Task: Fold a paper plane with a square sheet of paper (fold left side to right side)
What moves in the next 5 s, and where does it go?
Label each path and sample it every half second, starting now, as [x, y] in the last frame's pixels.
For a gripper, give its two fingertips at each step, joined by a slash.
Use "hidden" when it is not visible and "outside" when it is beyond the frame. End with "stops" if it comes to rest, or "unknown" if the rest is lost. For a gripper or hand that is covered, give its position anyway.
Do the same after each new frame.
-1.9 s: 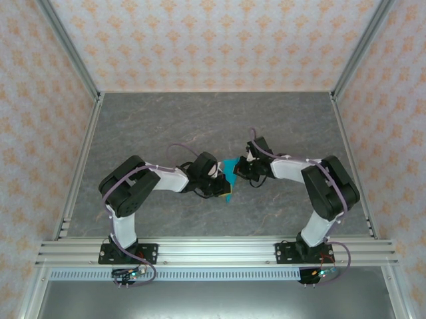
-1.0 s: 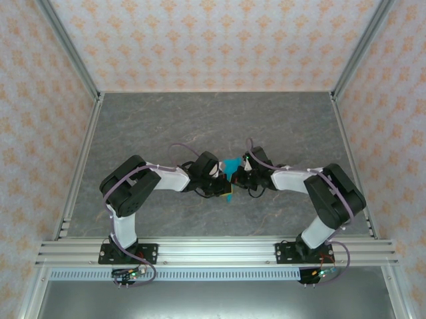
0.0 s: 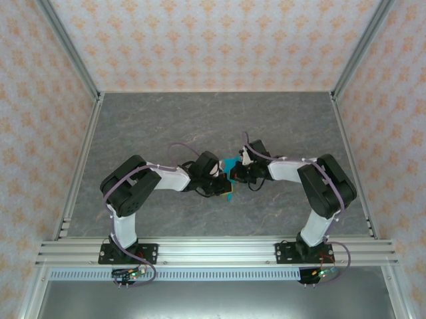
robot's right gripper: [231, 177]/[231, 177] [233, 171]/[234, 171] [235, 164]/[235, 164] [235, 161]/[236, 161] [241, 149]/[241, 150] [239, 150]/[239, 150] [231, 168]/[231, 168] stops

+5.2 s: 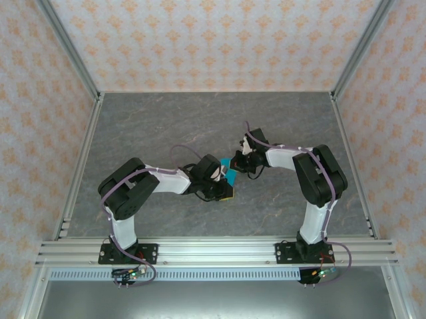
robot's left gripper: [232, 197]/[233, 197] [232, 198]/[233, 198] [231, 203]/[232, 203] [235, 188]/[237, 188] [233, 195]/[234, 195] [229, 207]/[231, 206] [189, 172]/[202, 171] [165, 170]/[181, 167] [161, 171]/[178, 168] [156, 170]/[173, 167] [158, 167]/[181, 163]
robot's right gripper: [231, 168]/[231, 168] [231, 168]/[231, 168] [231, 168]/[231, 168] [231, 168]/[231, 168] [231, 168]/[231, 168] [232, 167]/[232, 167] [239, 150]/[247, 152] [227, 171]/[236, 171] [229, 165]/[229, 165] [239, 180]/[243, 181] [231, 173]/[241, 174]

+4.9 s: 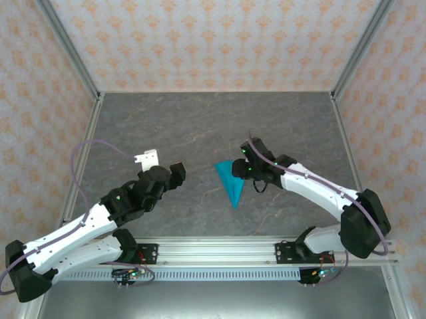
blue folded paper: [231, 179] [230, 180] [228, 180] [229, 181] [229, 178] [229, 168] [229, 158] [235, 150] stops
robot's left gripper: [158, 169]/[179, 164] [160, 166]/[184, 162] [161, 166]/[184, 162] [161, 166]/[185, 163] [161, 166]/[185, 163] [161, 166]/[185, 163] [160, 165]/[184, 163] [162, 165]/[186, 165] [164, 166]/[188, 166] [158, 163]/[181, 159] [135, 158]/[157, 148]
robot's right gripper: [236, 169]/[245, 170] [232, 188]/[242, 188] [229, 187]/[238, 187] [227, 186]/[236, 185] [226, 188]/[235, 188] [226, 190]/[232, 190] [231, 164]/[231, 164] [236, 155]/[237, 155] [235, 157]/[237, 157] [233, 159]/[239, 159] [245, 147]/[260, 146]

